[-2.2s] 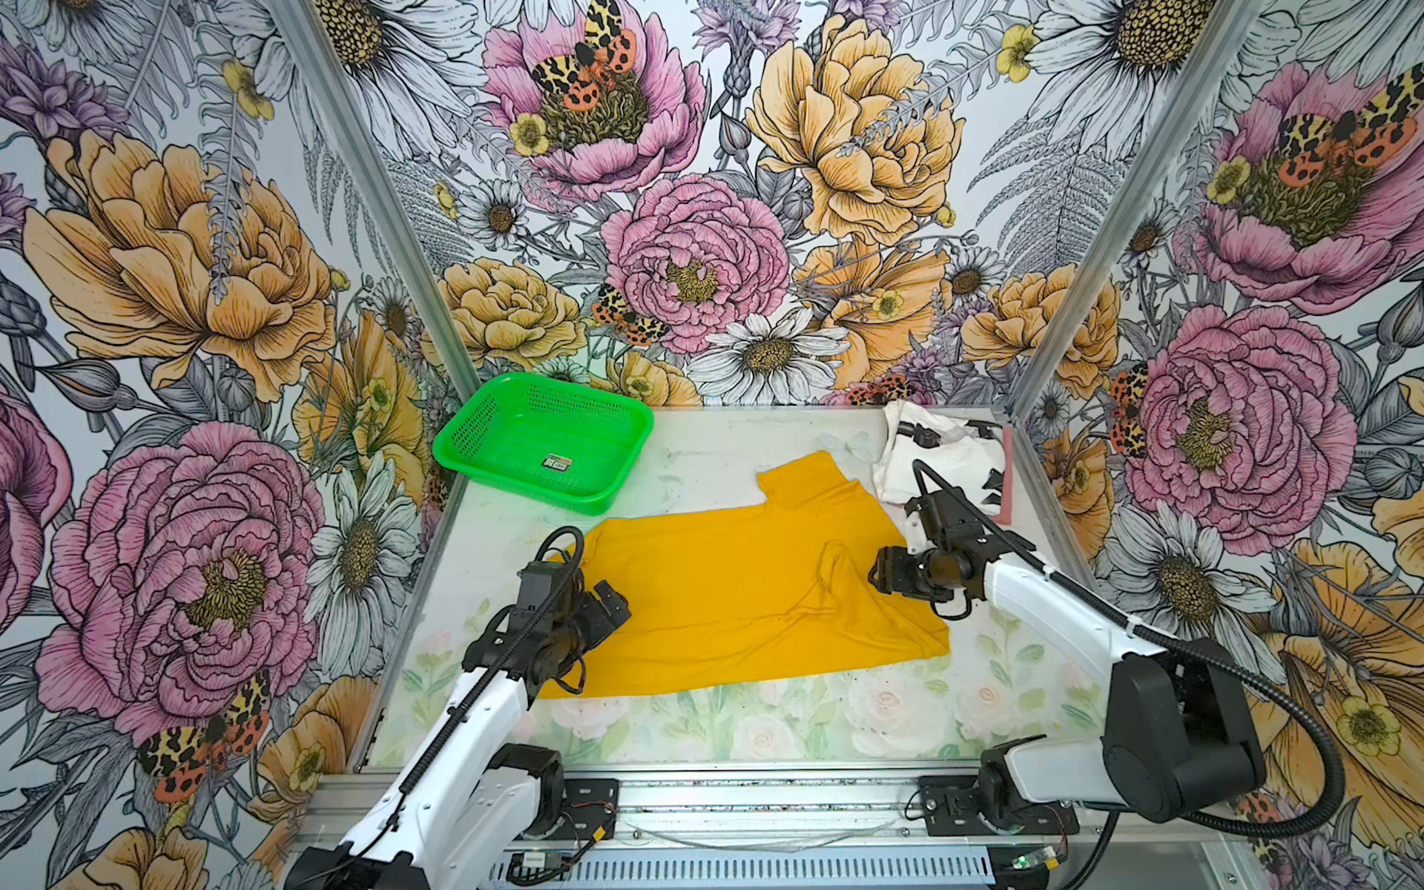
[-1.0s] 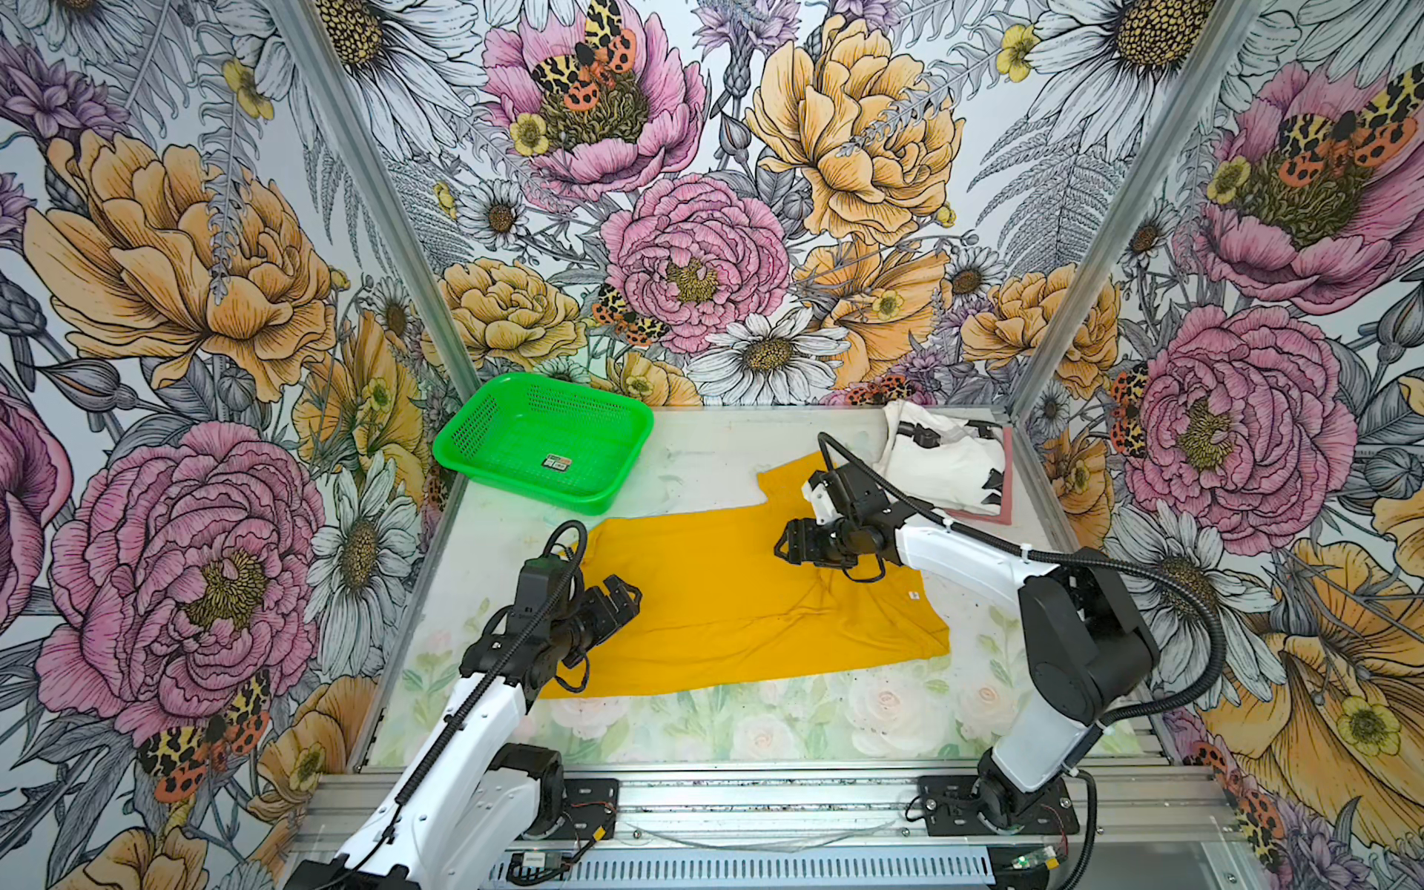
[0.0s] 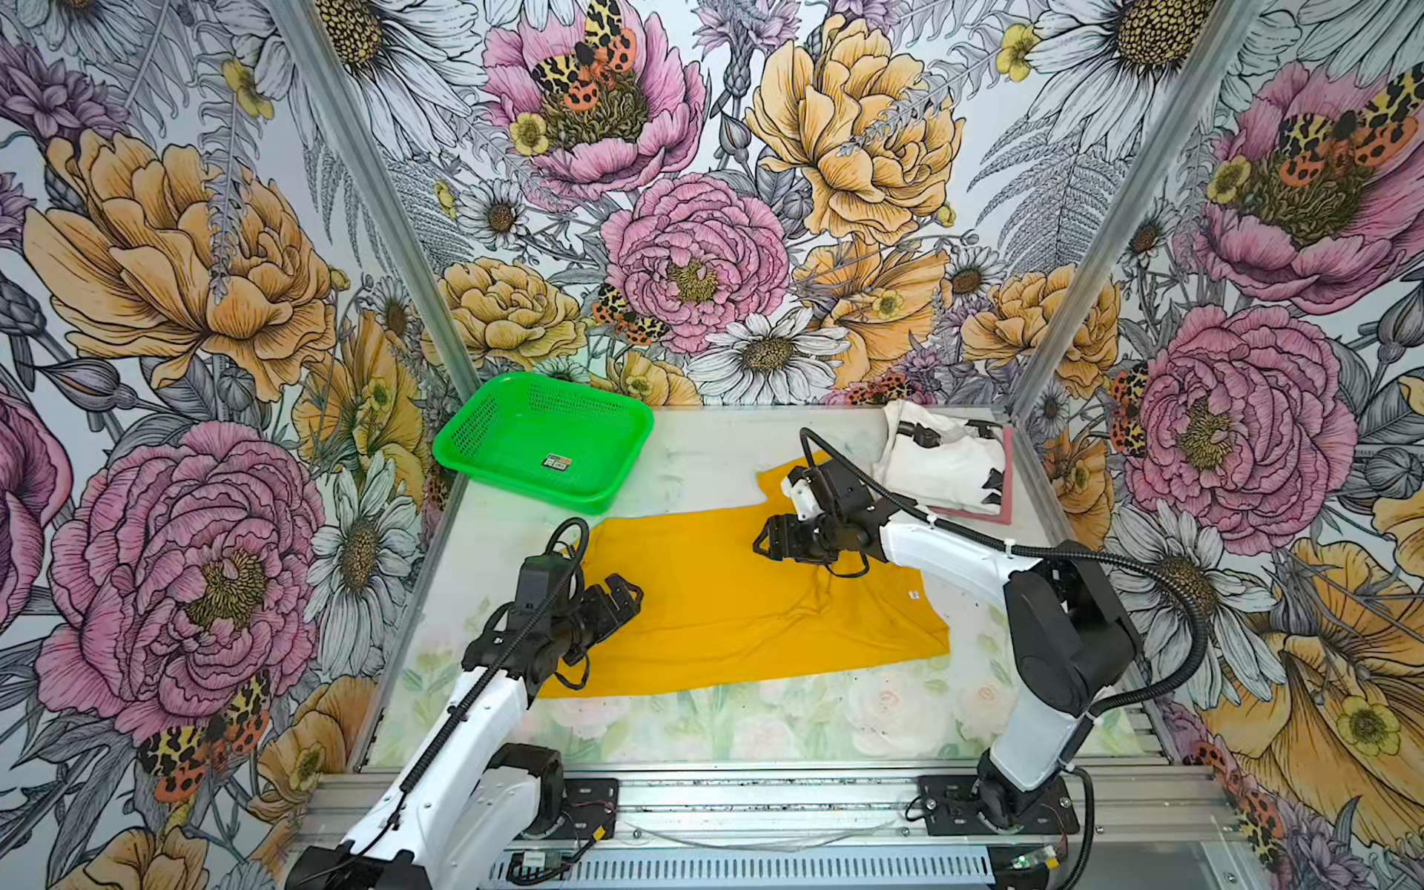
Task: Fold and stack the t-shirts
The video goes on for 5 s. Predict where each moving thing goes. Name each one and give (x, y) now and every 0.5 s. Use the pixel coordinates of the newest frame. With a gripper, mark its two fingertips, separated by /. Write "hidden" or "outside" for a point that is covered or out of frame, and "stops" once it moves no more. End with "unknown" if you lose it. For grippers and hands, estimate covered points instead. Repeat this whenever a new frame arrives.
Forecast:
robot's left gripper: (599, 628)/(640, 594) (603, 625)/(643, 591) (603, 624)/(644, 591) (603, 623)/(643, 590) (605, 626)/(647, 593) (587, 618)/(630, 581) (550, 656)/(588, 606) (554, 649)/(592, 599) (566, 592)/(611, 556) (578, 567)/(601, 554) (581, 557)/(600, 546)
robot's right gripper: (756, 547)/(788, 550) (812, 601)/(838, 603) (819, 594)/(820, 594) (781, 557)/(800, 559) (795, 536)/(835, 541) (831, 582)/(883, 588) (889, 607)/(943, 624) (895, 626)/(944, 645) (873, 537)/(920, 546) (843, 470)/(876, 474) (827, 456)/(855, 461)

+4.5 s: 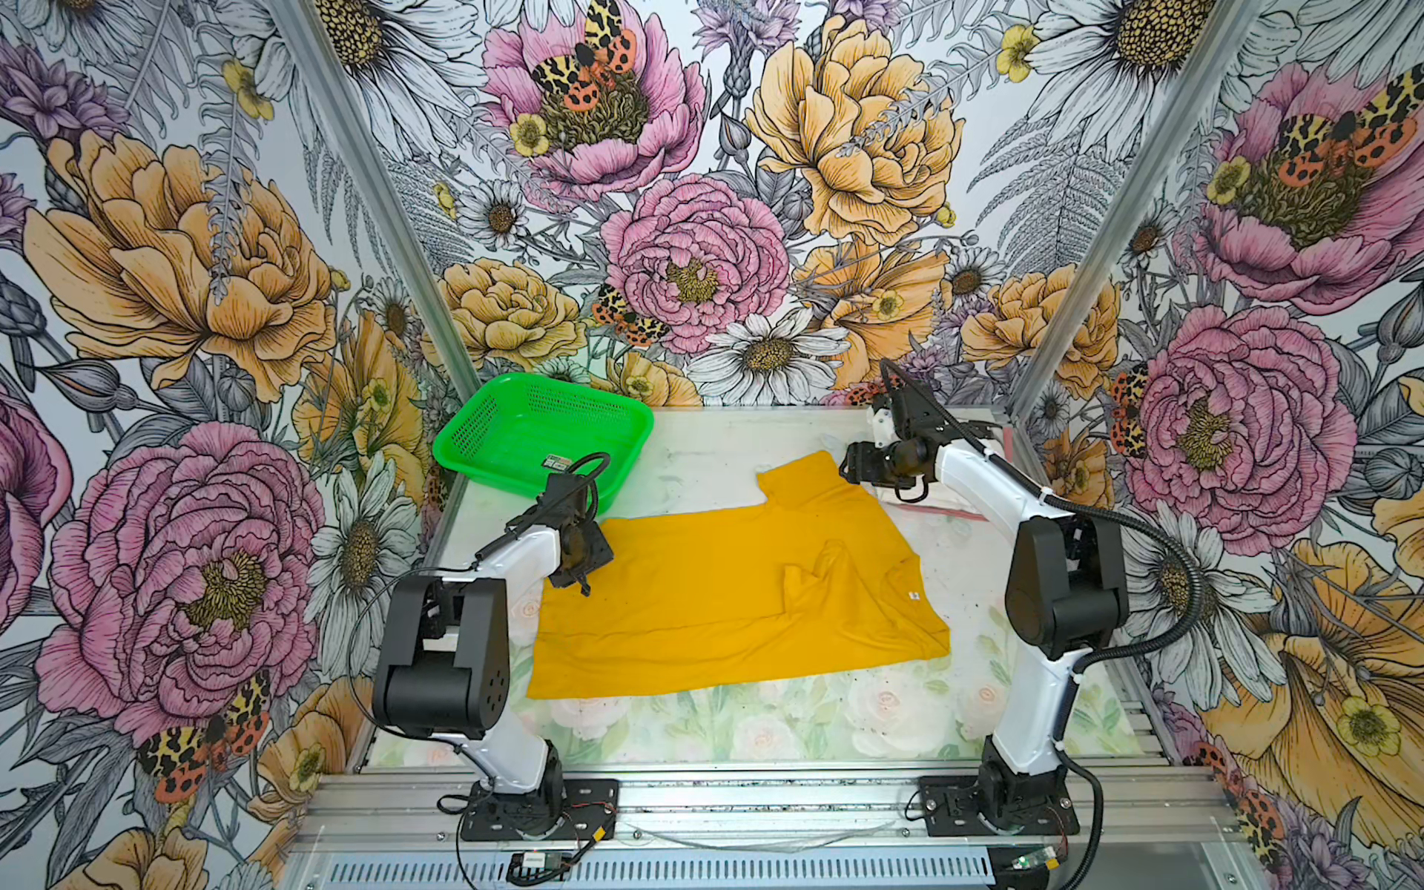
robot's left gripper: (578, 567)/(601, 554) (581, 557)/(600, 546) (584, 561)/(592, 557) (582, 548)/(583, 548) (566, 541)/(566, 540) (565, 555)/(565, 555) (566, 558)/(567, 558) (571, 571)/(582, 565) (585, 572)/(599, 565) stops
robot's right gripper: (843, 470)/(876, 474) (827, 456)/(855, 461) (825, 456)/(853, 461) (820, 465)/(843, 465) (822, 468)/(841, 466) (834, 465)/(854, 463) (832, 466)/(833, 466) (823, 463)/(824, 462) (819, 442)/(820, 442) stops

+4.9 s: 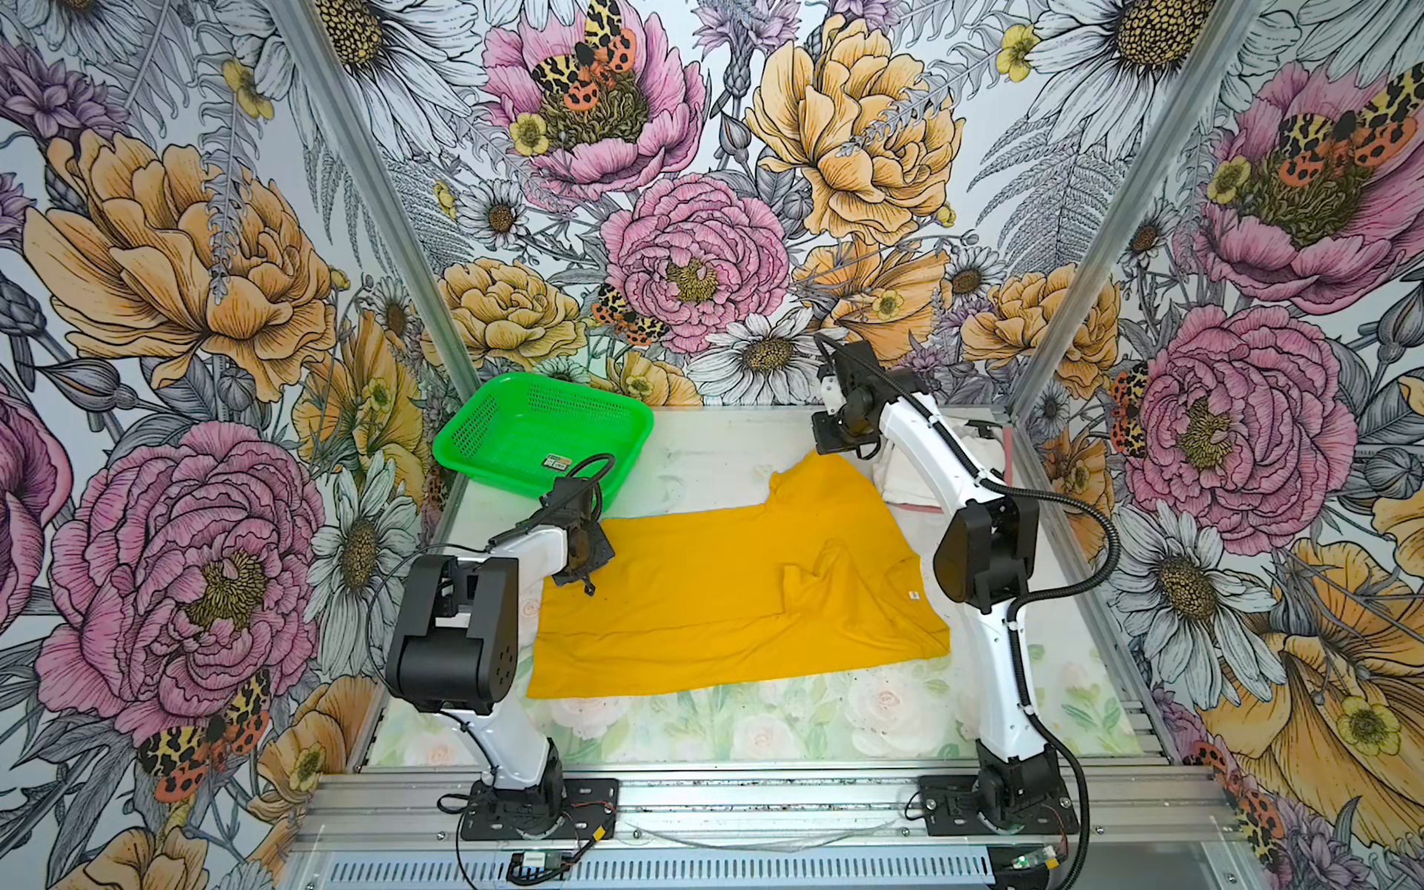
yellow t-shirt: (743, 587) (743, 586) (743, 585) (742, 597) (741, 607) (741, 612) (741, 618) (741, 621) (741, 621) (741, 621) (713, 611)
robot's left gripper: (583, 563)/(595, 556) (586, 557)/(587, 557) (566, 535)/(566, 534) (547, 540)/(548, 540) (535, 564)/(536, 563) (537, 582)/(538, 581) (548, 603)/(549, 602) (539, 617)/(540, 617) (518, 625)/(541, 607) (533, 605)/(586, 572) (584, 597)/(635, 573)
robot's right gripper: (825, 443)/(827, 443) (833, 441)/(834, 441) (846, 433)/(847, 433) (860, 477)/(861, 476) (883, 525)/(884, 525) (898, 564)/(900, 564) (900, 583)/(902, 583) (901, 584)/(902, 584) (901, 583)/(903, 583) (869, 586)/(919, 587) (842, 616)/(894, 627)

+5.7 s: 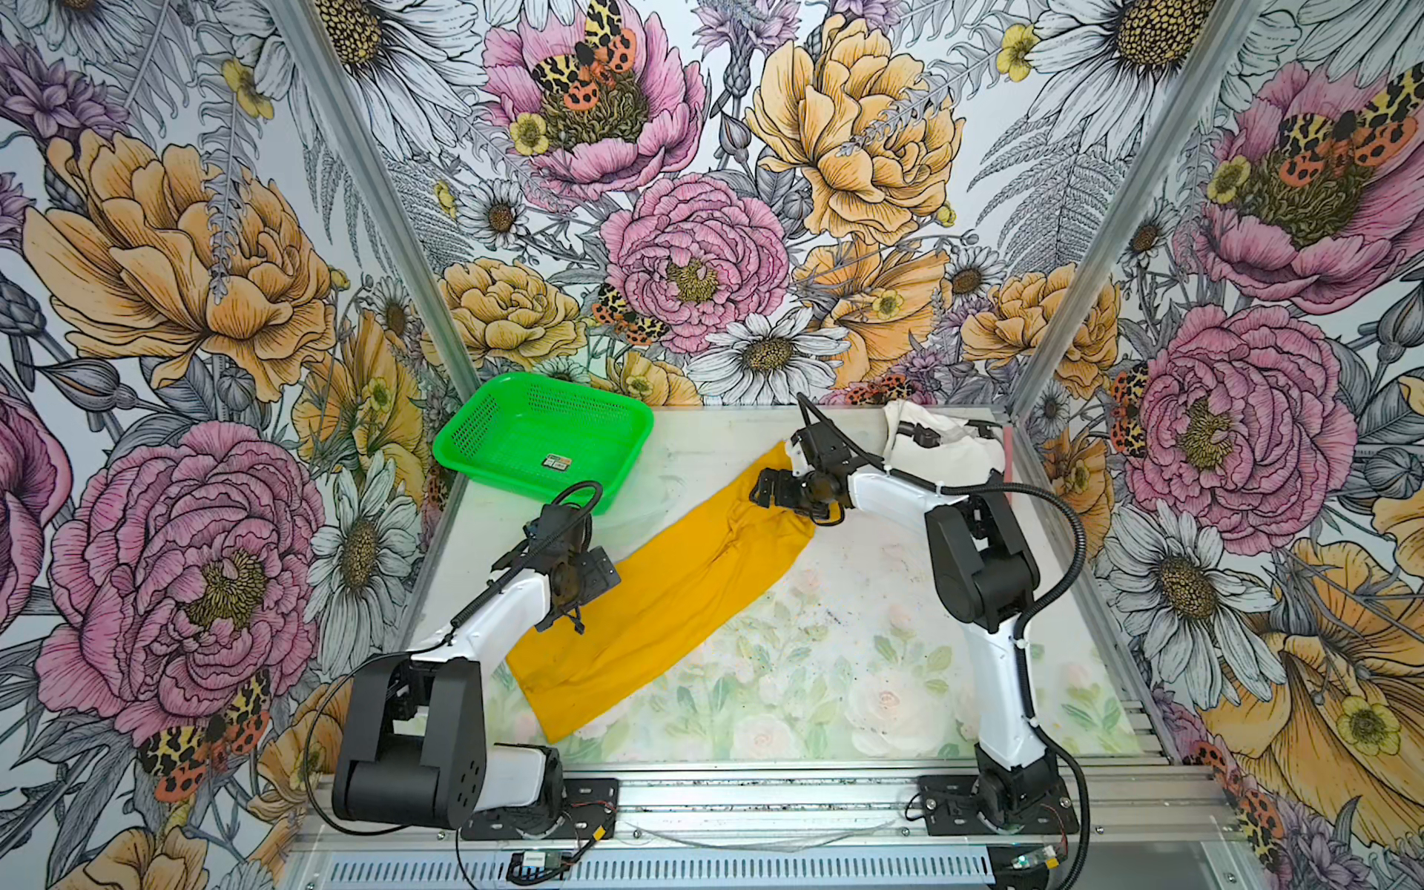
yellow t-shirt: (663, 594) (653, 596) (655, 596) (731, 587) (766, 583) (774, 583) (782, 583) (776, 553) stops
robot's left gripper: (555, 607)/(605, 576) (537, 610)/(586, 576) (559, 624)/(609, 594) (700, 638)/(754, 624) (789, 623)/(843, 609) (748, 557)/(800, 551) (739, 524)/(788, 523) (754, 476)/(799, 466) (754, 483)/(800, 473) (681, 548)/(729, 536) (671, 561)/(721, 548)
robot's right gripper: (751, 498)/(793, 507) (727, 529)/(771, 527) (747, 570)/(794, 565) (816, 558)/(865, 565) (867, 544)/(919, 555) (875, 566)/(926, 575) (874, 593)/(924, 601) (851, 630)/(902, 632) (844, 641)/(898, 642) (827, 643)/(884, 641) (828, 644)/(872, 642)

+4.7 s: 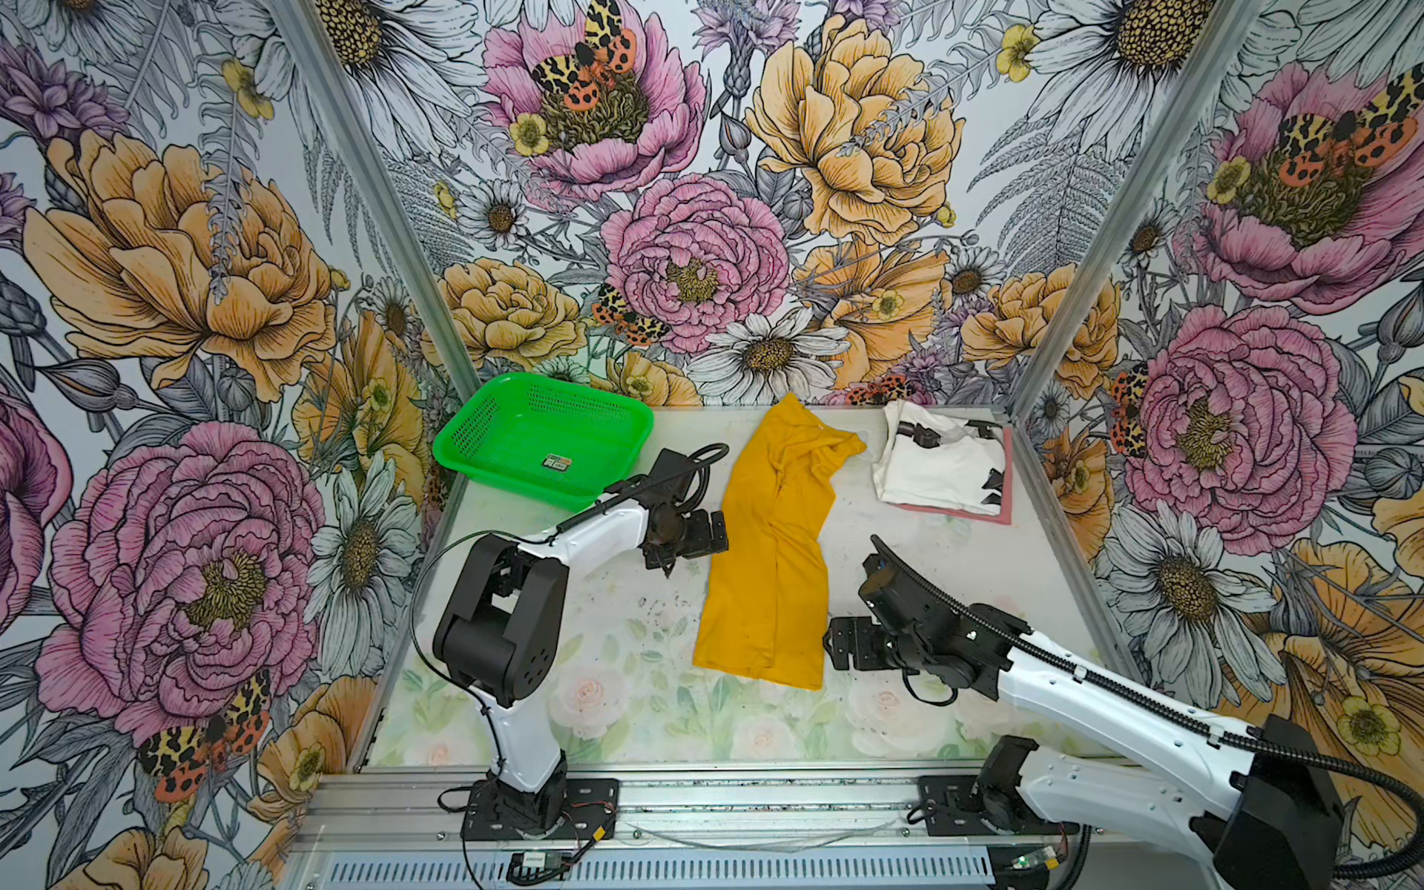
yellow t-shirt: (774, 543) (774, 543) (774, 543) (773, 544) (784, 566) (799, 590) (803, 594) (803, 593) (804, 574) (807, 549) (806, 530)
robot's left gripper: (677, 557)/(726, 544) (668, 551)/(718, 538) (635, 569)/(686, 554) (617, 585)/(668, 567) (630, 616)/(681, 600) (676, 685)/(731, 682) (697, 728)/(741, 730) (735, 750)/(744, 751) (736, 722)/(737, 722) (763, 608)/(764, 608) (764, 538)/(765, 538)
robot's right gripper: (826, 641)/(880, 639) (822, 645)/(862, 642) (826, 652)/(851, 651) (804, 676)/(823, 674) (821, 718)/(823, 717) (856, 754)/(857, 754) (863, 758)/(865, 758) (860, 747)/(862, 747) (853, 711)/(855, 711) (867, 626)/(868, 626) (854, 559)/(856, 559)

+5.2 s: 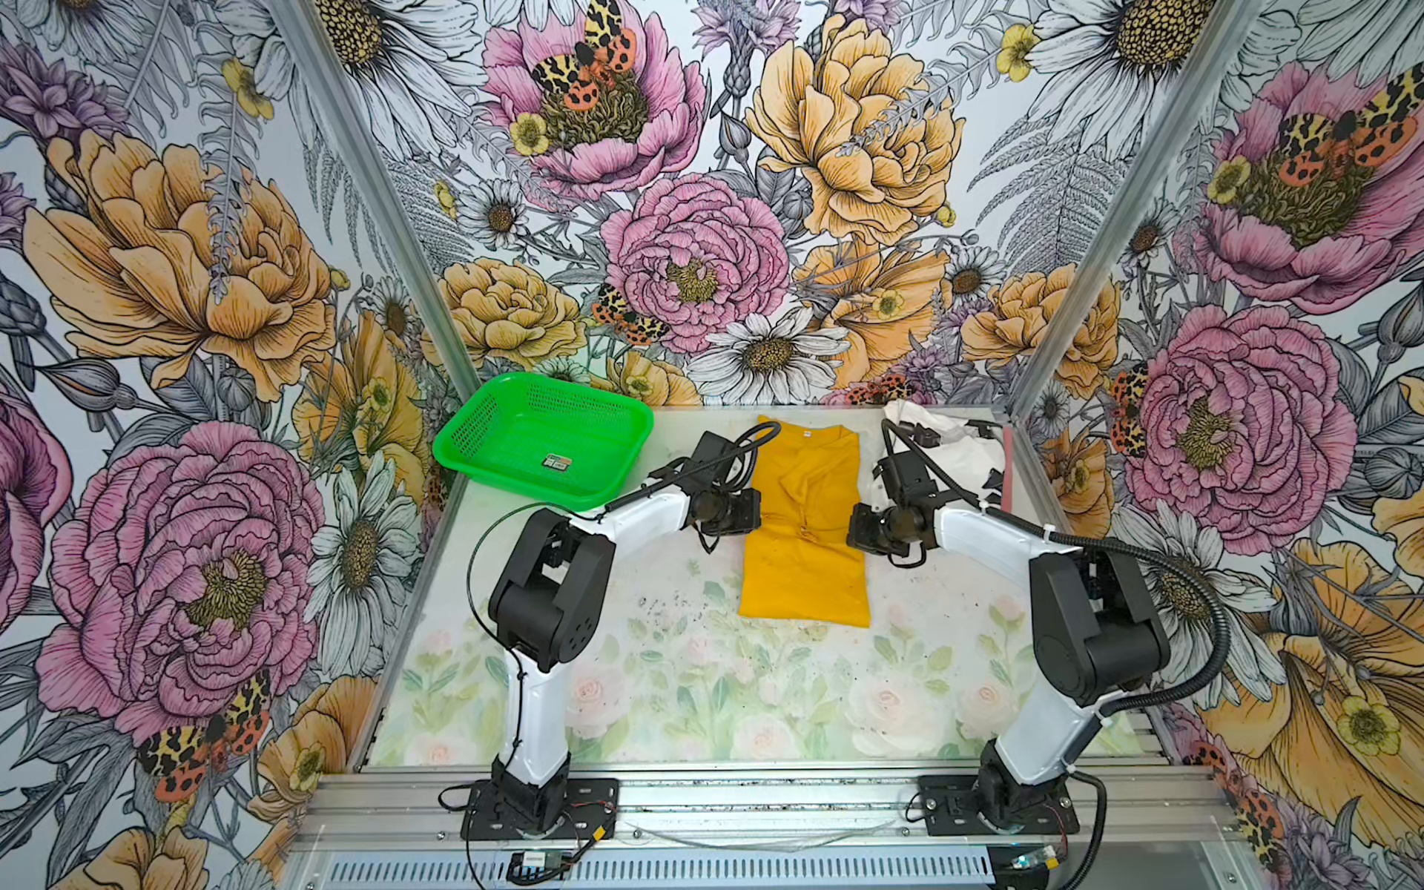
yellow t-shirt: (805, 523) (805, 518) (805, 516) (805, 516) (805, 516) (805, 517) (805, 520) (796, 555) (796, 566) stops
robot's left gripper: (760, 523)/(761, 523) (768, 509)/(769, 509) (757, 501)/(780, 497) (730, 518)/(765, 513) (736, 596)/(762, 594) (746, 598)/(757, 597) (751, 607)/(752, 607) (733, 653)/(734, 653) (711, 665)/(739, 664) (724, 671)/(742, 671) (736, 672)/(738, 672)
robot's right gripper: (851, 539)/(853, 539) (855, 526)/(856, 526) (842, 513)/(866, 522) (843, 521)/(874, 531) (846, 587)/(875, 593) (854, 601)/(872, 605) (862, 612)/(863, 612) (857, 664)/(859, 664) (859, 678)/(882, 681) (859, 684)/(880, 686) (865, 689)/(866, 689)

